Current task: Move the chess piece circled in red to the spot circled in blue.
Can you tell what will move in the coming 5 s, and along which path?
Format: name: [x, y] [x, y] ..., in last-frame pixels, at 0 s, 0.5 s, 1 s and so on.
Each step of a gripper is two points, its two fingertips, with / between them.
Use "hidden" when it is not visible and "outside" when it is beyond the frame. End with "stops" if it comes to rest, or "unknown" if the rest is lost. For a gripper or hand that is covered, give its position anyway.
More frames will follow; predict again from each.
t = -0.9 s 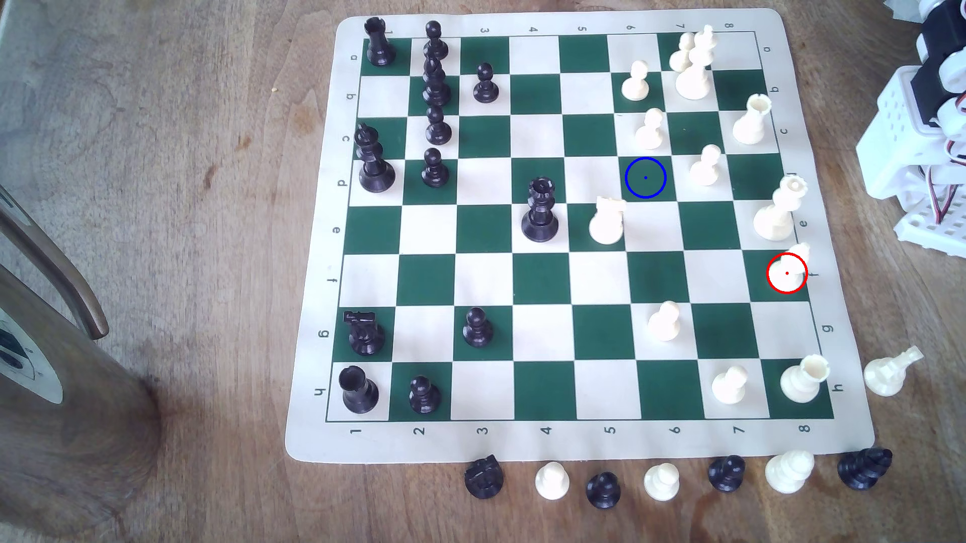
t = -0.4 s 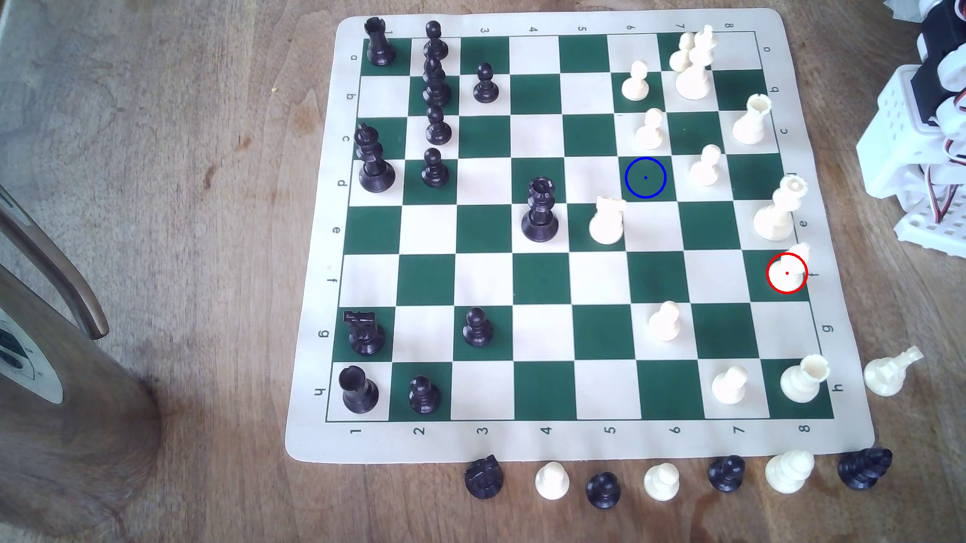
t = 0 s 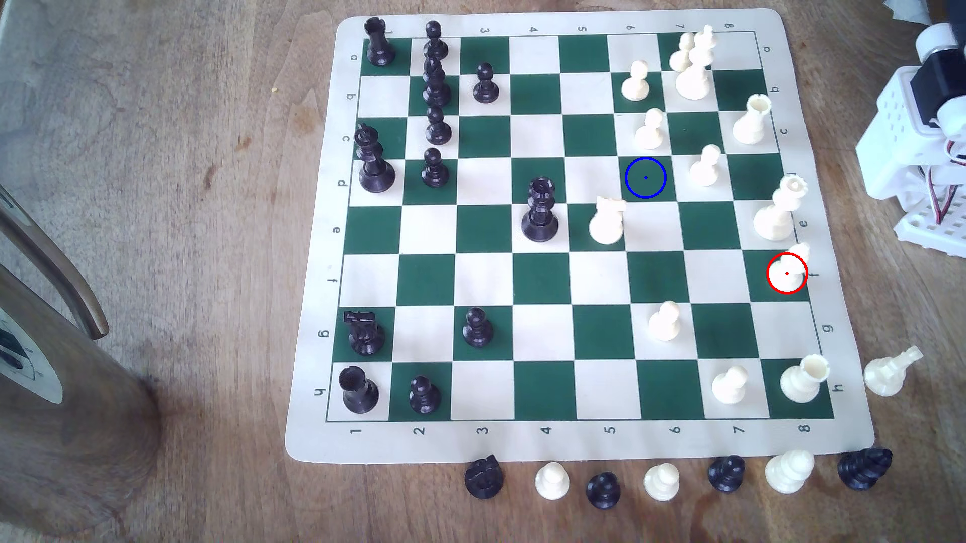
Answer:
white gripper with orange tips: outside outside outside [800, 69]/[850, 149] [817, 131]/[872, 210] [820, 178]/[873, 257] [805, 188]/[849, 268] [796, 200]/[837, 281] [793, 215]/[834, 293] [789, 229]/[830, 306] [786, 233]/[814, 296]

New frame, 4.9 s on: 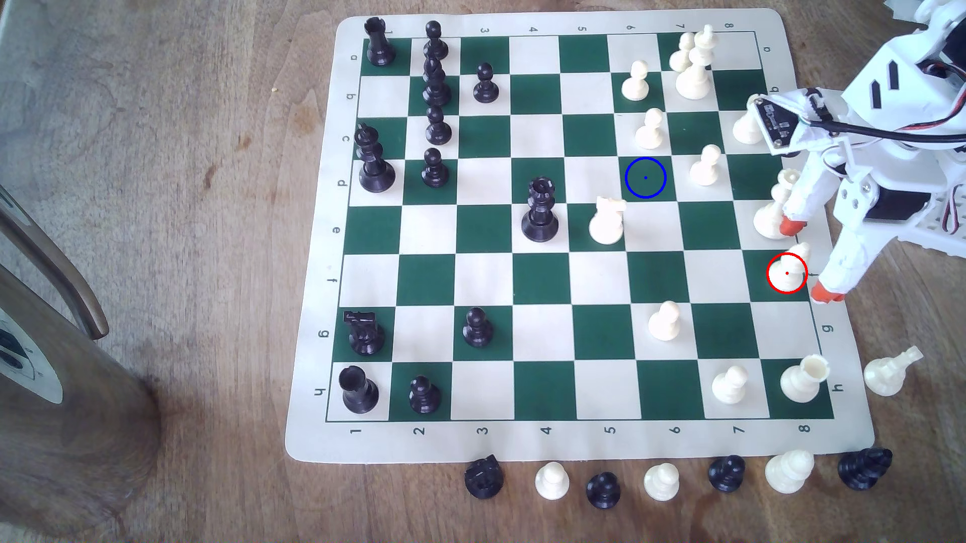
white chess bishop: [789, 268] [789, 268] [789, 268] [751, 238] [712, 208] [677, 179] [654, 164] [645, 168] stops
white gripper with orange tips: [786, 232]/[817, 299] [786, 234]/[806, 284] [780, 235]/[798, 276] [745, 205]/[758, 241] [710, 175]/[717, 205] [676, 146]/[680, 174] [650, 132]/[651, 161] [639, 134]/[638, 169] [641, 129]/[636, 176] [644, 124]/[635, 184] [652, 118]/[654, 192]

